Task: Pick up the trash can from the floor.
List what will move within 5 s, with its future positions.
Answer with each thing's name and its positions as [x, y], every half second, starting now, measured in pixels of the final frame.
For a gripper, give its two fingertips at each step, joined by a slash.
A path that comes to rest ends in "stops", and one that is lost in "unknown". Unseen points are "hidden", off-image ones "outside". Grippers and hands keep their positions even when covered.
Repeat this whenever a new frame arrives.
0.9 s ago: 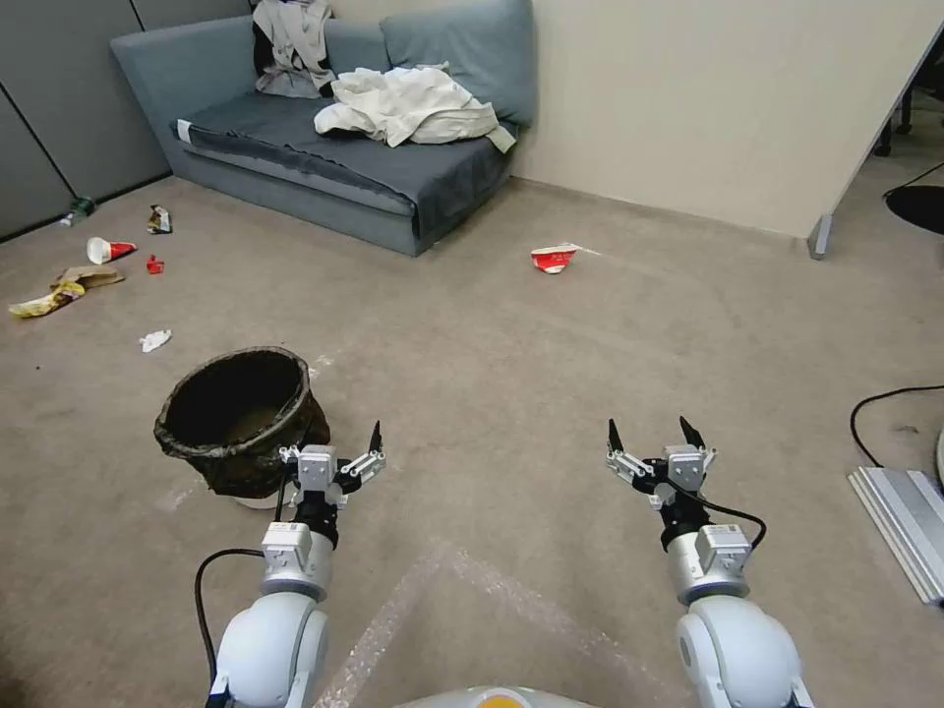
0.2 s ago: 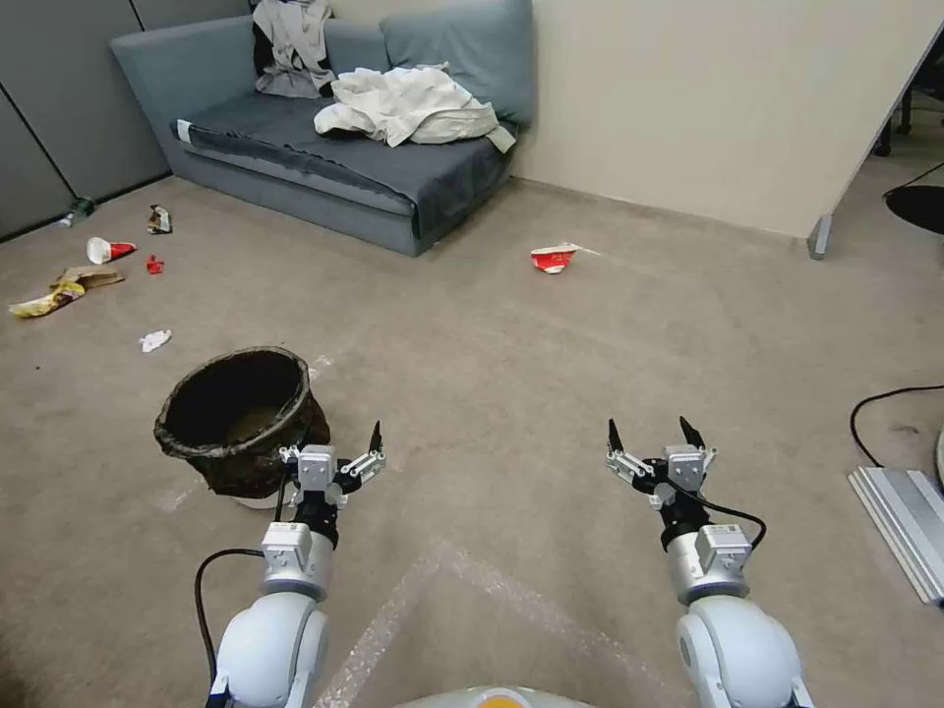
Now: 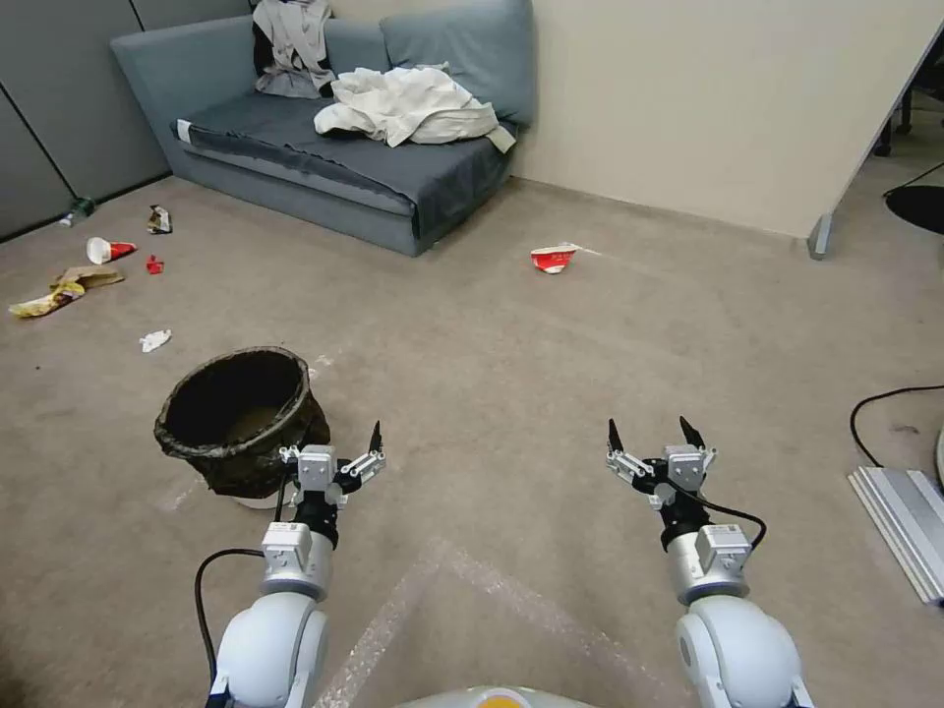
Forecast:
trash can with black liner: [243, 426] [243, 426] [243, 426] [253, 422] [302, 406] [372, 386] [384, 385] [379, 400] [374, 424] [368, 448] [364, 463]
robot's left gripper: [313, 418]/[381, 421] [304, 414]/[374, 417] [221, 391]/[314, 391] [228, 400]/[318, 399] [232, 401]/[322, 401] [234, 399]/[324, 399] [228, 398]/[319, 397] [227, 400]/[317, 398] [225, 401]/[315, 399] [223, 402]/[313, 399] [217, 416]/[299, 407]
robot's right gripper: [681, 413]/[611, 416] [684, 410]/[612, 412] [708, 408]/[625, 405] stops

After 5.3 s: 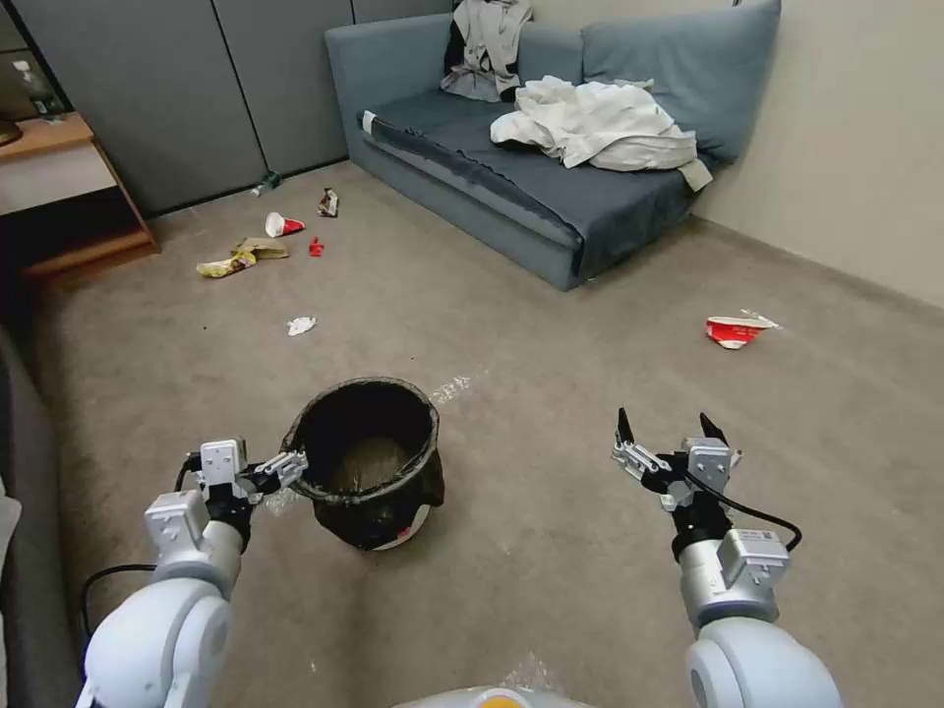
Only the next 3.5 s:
trash can with black liner: [364, 463] [364, 463] [364, 463] [364, 463] [364, 456] [368, 445] [391, 432] [398, 434]
robot's left gripper: [228, 436]/[302, 427] [250, 437]/[313, 427] [268, 446]/[325, 434] [283, 453]/[311, 446] [295, 448]/[298, 447] [304, 415]/[306, 415] [323, 399]/[325, 399] [326, 402]/[328, 402]

